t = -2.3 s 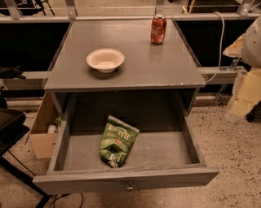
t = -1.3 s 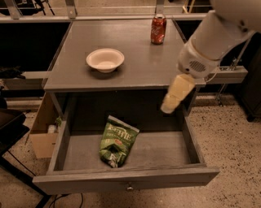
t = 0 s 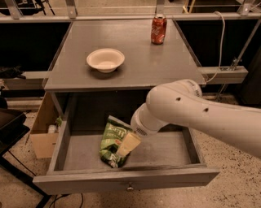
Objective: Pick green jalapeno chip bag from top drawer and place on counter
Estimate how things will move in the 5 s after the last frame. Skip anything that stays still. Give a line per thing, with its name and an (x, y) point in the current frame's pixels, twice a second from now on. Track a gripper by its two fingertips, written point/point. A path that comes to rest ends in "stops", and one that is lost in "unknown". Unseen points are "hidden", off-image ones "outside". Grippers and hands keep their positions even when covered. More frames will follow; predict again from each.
green jalapeno chip bag: (117, 141) (117, 141) (117, 141) (117, 142) (115, 143) (115, 132) (117, 109) (112, 73) (99, 45) (83, 15) (75, 2)
robot gripper: (119, 156)/(133, 120) (111, 150)/(124, 116) (107, 152)/(120, 120) (108, 154)/(117, 130) (112, 148)/(115, 141) (113, 136)/(115, 130) (115, 113)/(117, 107) (109, 76)/(111, 70) (93, 44)/(95, 37) (79, 13)/(81, 9) outside

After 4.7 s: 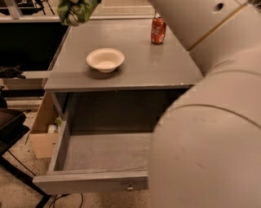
green jalapeno chip bag: (78, 6) (76, 2) (79, 1) (90, 1) (94, 3) (90, 10) (88, 12) (84, 18) (74, 35) (66, 50) (66, 50)
robot gripper: (74, 3)/(77, 0) outside outside outside outside (82, 8)/(85, 5) (82, 8)/(85, 5) (78, 13)/(85, 4) (73, 16)/(82, 2) (69, 19)/(80, 0) outside

